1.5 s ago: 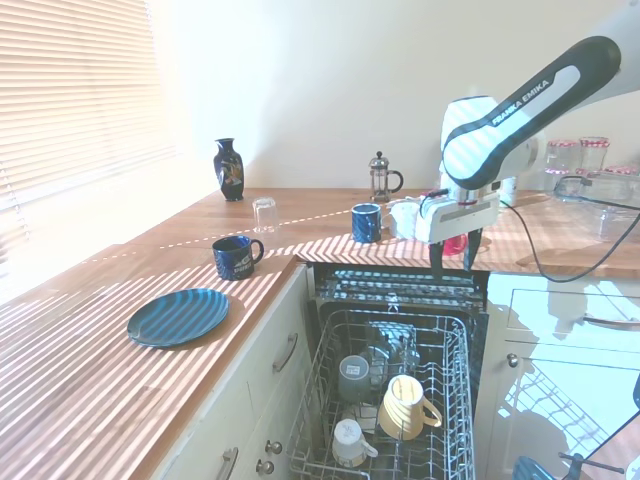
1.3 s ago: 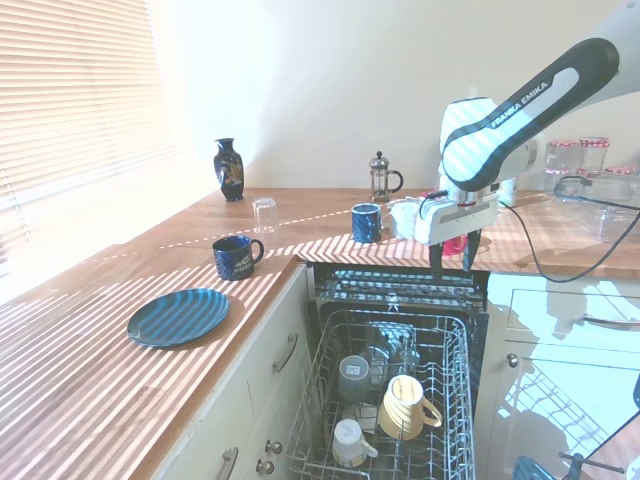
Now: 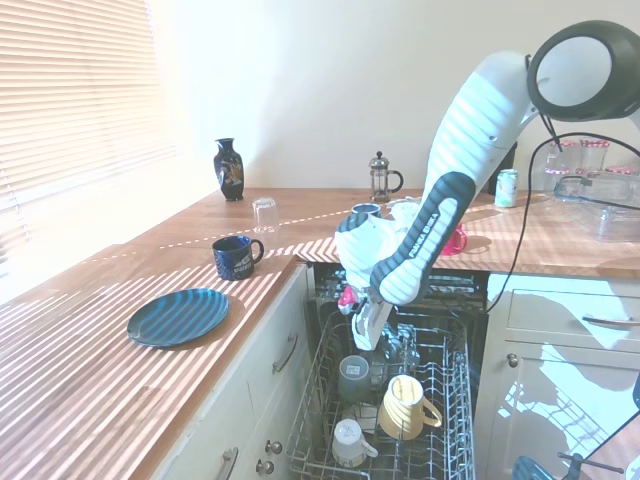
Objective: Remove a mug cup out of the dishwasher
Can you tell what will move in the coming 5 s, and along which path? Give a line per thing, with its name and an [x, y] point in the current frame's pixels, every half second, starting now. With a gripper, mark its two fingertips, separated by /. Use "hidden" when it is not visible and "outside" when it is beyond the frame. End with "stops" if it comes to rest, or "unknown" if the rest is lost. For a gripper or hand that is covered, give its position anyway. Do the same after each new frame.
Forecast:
gray-green mug: [356, 379] [356, 379] [356, 379] [356, 379] [355, 379] [355, 379] [355, 379] [355, 379] [351, 354] [347, 330] [342, 285]
gripper: [392, 333]/[382, 359] [386, 348]/[378, 374] [382, 358]/[375, 384] [376, 363]/[370, 389] [373, 364]/[366, 389] [372, 373]/[368, 390] [373, 380]/[371, 386] [372, 384]/[371, 385] [367, 373]/[366, 374] [365, 345]/[364, 346] [365, 292]/[365, 292]

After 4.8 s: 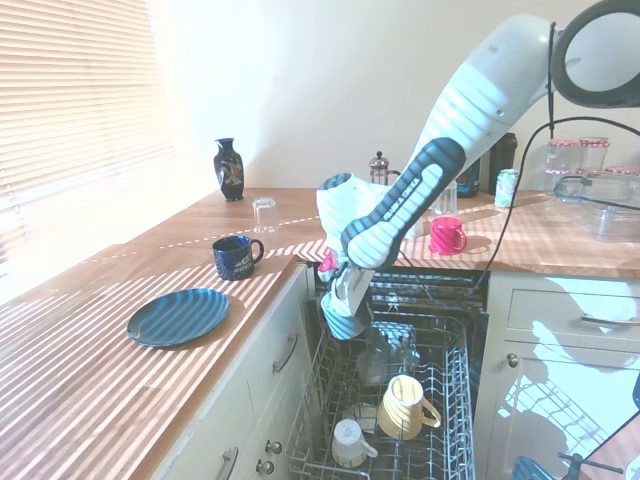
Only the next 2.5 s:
gray-green mug: [345, 315] [341, 234] [333, 221] [340, 225] [348, 229] [352, 232]
gripper: [368, 320]/[368, 321] [362, 243]/[362, 243] [351, 230]/[351, 231] [361, 238]/[361, 238] [365, 246]/[365, 246] [369, 242]/[369, 242]

